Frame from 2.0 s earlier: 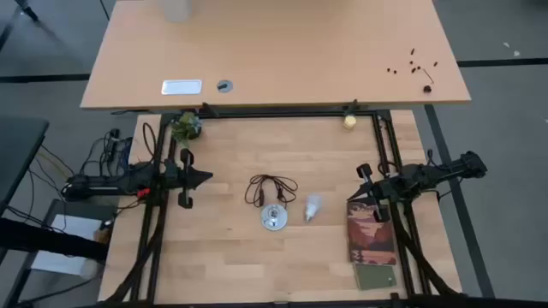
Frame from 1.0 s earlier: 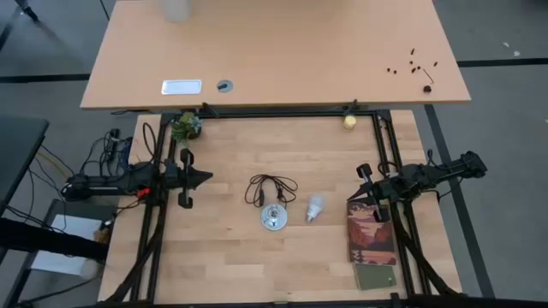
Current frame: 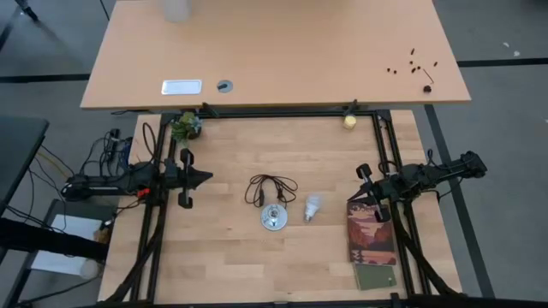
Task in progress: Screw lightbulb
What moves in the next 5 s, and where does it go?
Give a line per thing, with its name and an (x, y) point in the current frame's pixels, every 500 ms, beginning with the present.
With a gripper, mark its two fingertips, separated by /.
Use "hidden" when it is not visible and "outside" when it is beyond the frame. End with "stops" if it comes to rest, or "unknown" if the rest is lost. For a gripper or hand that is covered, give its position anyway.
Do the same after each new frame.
white light bulb: (312, 206) (313, 207) (315, 207) (314, 207) (313, 207) (313, 207) (313, 207) (312, 207) (311, 207) (306, 205) (297, 201)
robot's left gripper: (213, 176)/(213, 176) (209, 171)/(209, 171) (210, 163)/(210, 163) (236, 163)/(237, 169) (259, 196)/(260, 203) (256, 210)/(258, 216) (253, 215)/(254, 221) (251, 215)/(253, 221) (251, 218)/(253, 223) (251, 217)/(253, 223) (255, 213)/(257, 218)
robot's right gripper: (348, 201)/(347, 200) (352, 175)/(352, 174) (343, 175)/(343, 173) (329, 192)/(326, 183) (329, 202)/(321, 184) (320, 210)/(311, 192) (319, 216)/(304, 200) (316, 218)/(301, 203) (312, 218)/(300, 205) (311, 212)/(304, 200) (303, 204)/(296, 191)

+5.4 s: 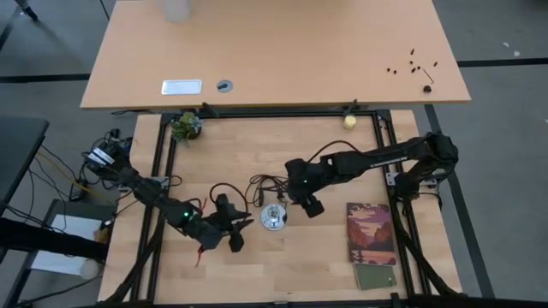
white light bulb: (290, 198) (276, 205) (271, 208) (274, 207) (276, 205) (275, 205) (274, 205) (273, 207) (275, 205) stops
robot's left gripper: (251, 215)/(253, 220) (260, 216)/(264, 224) (265, 207)/(271, 217) (274, 205)/(279, 215) (275, 208)/(280, 219) (276, 204)/(282, 215) (273, 207)/(279, 218) (272, 207)/(279, 217) (276, 202)/(282, 212) stops
robot's right gripper: (291, 203)/(284, 188) (277, 215)/(271, 200) (273, 217)/(267, 201) (281, 213)/(277, 198) (283, 206)/(279, 191) (278, 209)/(275, 193) (278, 210)/(273, 195) (278, 210)/(273, 195) (278, 212)/(273, 197) (275, 218)/(267, 199) (279, 211)/(271, 191)

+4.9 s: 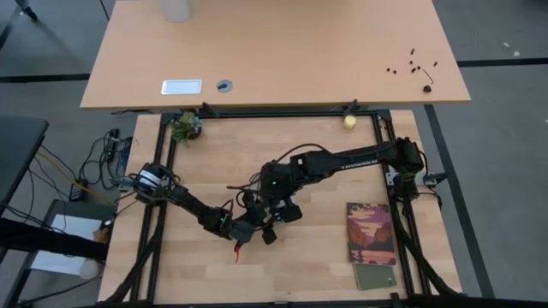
white light bulb: (275, 203) (284, 199) (283, 200) (280, 202) (276, 205) (279, 200) (282, 194) (283, 193) hidden hidden hidden
round chrome lamp socket base: (277, 210) (280, 210) (281, 210) (280, 210) (279, 210) (281, 207) (282, 203) stops
robot's left gripper: (276, 202)/(282, 212) (277, 203)/(282, 214) (277, 204)/(282, 214) (277, 203)/(282, 214) (276, 203)/(282, 213) (276, 198)/(282, 208) (281, 196)/(287, 205) (282, 194)/(288, 204) (284, 194)/(288, 201) stops
robot's right gripper: (274, 213)/(266, 193) (295, 206)/(286, 186) (293, 206)/(284, 188) (288, 213)/(278, 196) (288, 208)/(281, 196) (289, 201)/(284, 187) (286, 201)/(280, 187) (286, 205)/(280, 191) (288, 205)/(281, 191) (283, 202)/(282, 188) (277, 196)/(284, 183)

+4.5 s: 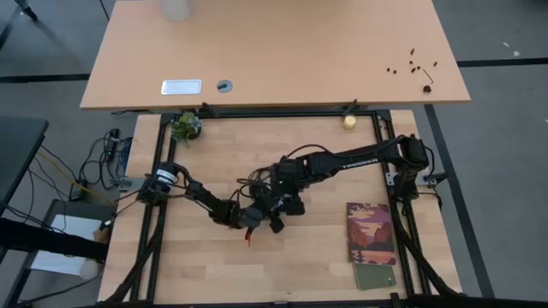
robot's right gripper: (283, 202)/(282, 188) (277, 196)/(284, 183) (275, 195)/(283, 183) (286, 205)/(289, 186) (281, 203)/(282, 186) (273, 196)/(274, 178) (293, 192)/(292, 173) (311, 189)/(299, 174) (300, 197)/(286, 183) (296, 200)/(280, 187) (292, 198)/(280, 186)

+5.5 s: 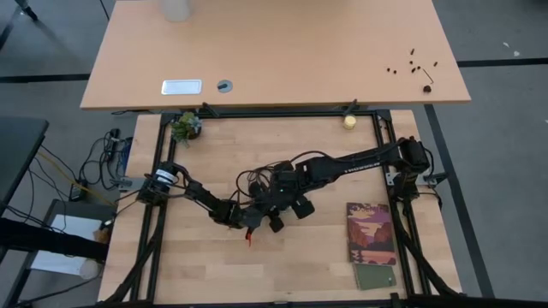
white light bulb: hidden hidden hidden (274, 185) (274, 183) (275, 184) (275, 183) (274, 180) (275, 176) stops
robot's left gripper: (282, 193)/(287, 201) (284, 194)/(289, 202) (286, 197)/(290, 205) (288, 197)/(292, 205) (286, 197)/(290, 205) (285, 196)/(293, 213) (268, 192)/(276, 207) (269, 182)/(279, 193) (270, 174)/(279, 184) (273, 174)/(282, 184) (269, 174)/(277, 185)
robot's right gripper: (288, 202)/(281, 188) (287, 204)/(282, 190) (292, 207)/(286, 193) (283, 208)/(284, 193) (288, 207)/(292, 195) (289, 191)/(292, 175) (283, 186)/(284, 171) (283, 175)/(282, 160) stops

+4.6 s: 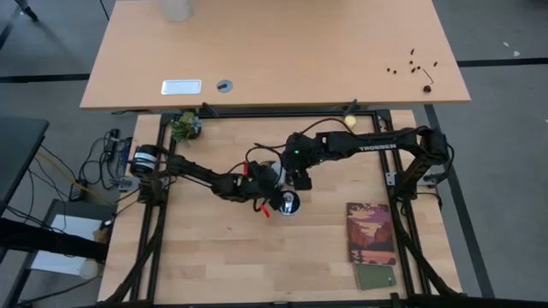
white light bulb: (278, 174) (277, 174) (279, 172) hidden hidden hidden hidden (277, 171) (279, 169) (284, 166) (287, 163)
robot's left gripper: (274, 174)/(283, 185) (265, 175)/(274, 185) (255, 177)/(262, 185) (257, 179)/(265, 187) (257, 188)/(265, 197) (257, 194)/(264, 204) (258, 194)/(265, 204) (257, 190)/(264, 199) (269, 179)/(276, 189) (280, 178)/(286, 189) (283, 167)/(291, 177)
robot's right gripper: (287, 176)/(285, 162) (285, 173)/(283, 159) (276, 172)/(278, 156) (273, 175)/(281, 161) (271, 176)/(278, 163) (270, 180)/(276, 166) (272, 182)/(275, 167) (273, 177)/(275, 162) (278, 184)/(277, 167) (279, 176)/(283, 157) (277, 166)/(285, 149)

